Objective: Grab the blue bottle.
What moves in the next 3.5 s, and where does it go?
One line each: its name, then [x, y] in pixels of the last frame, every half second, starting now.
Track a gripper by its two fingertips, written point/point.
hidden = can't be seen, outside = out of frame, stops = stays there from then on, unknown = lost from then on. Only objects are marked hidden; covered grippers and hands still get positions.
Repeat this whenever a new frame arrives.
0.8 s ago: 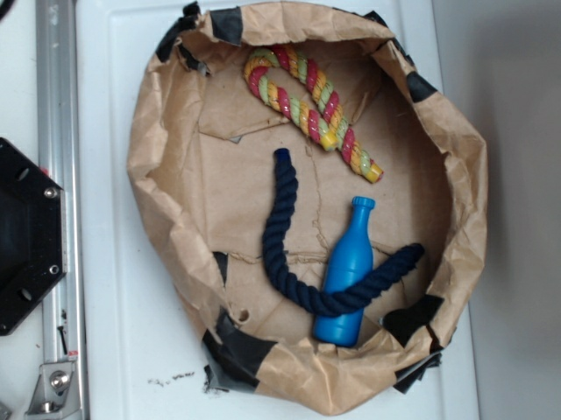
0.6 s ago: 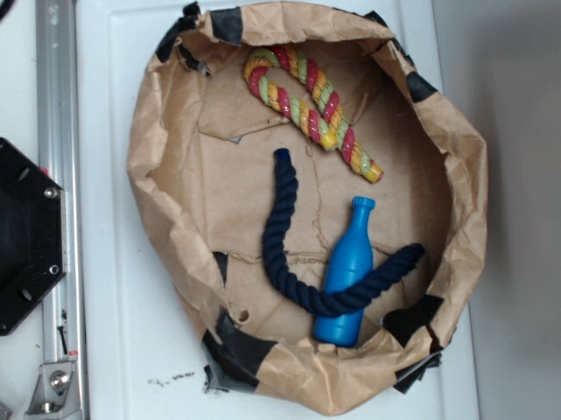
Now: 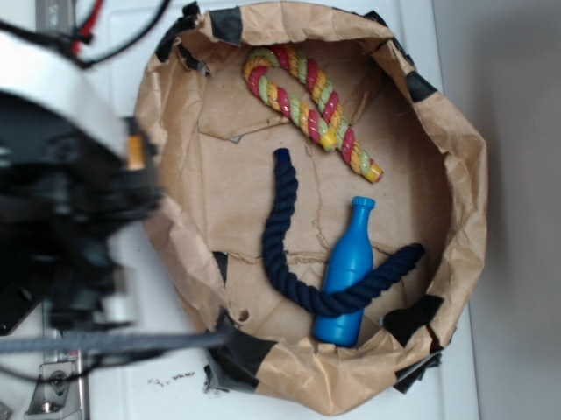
blue plastic bottle: [347, 276] [346, 276] [342, 276] [337, 276] [335, 276] hidden [312, 210] [311, 156]
navy blue rope: [321, 255] [321, 256] [321, 258] [321, 260] [321, 261] [312, 252] [266, 210] [235, 194]
black robot gripper: [110, 179]/[92, 245] [282, 171]/[248, 228] [310, 193]/[282, 253] [338, 216]/[317, 278] [361, 232]/[346, 287] [367, 227]/[361, 266] [340, 182]/[347, 219] [333, 127]/[342, 173]

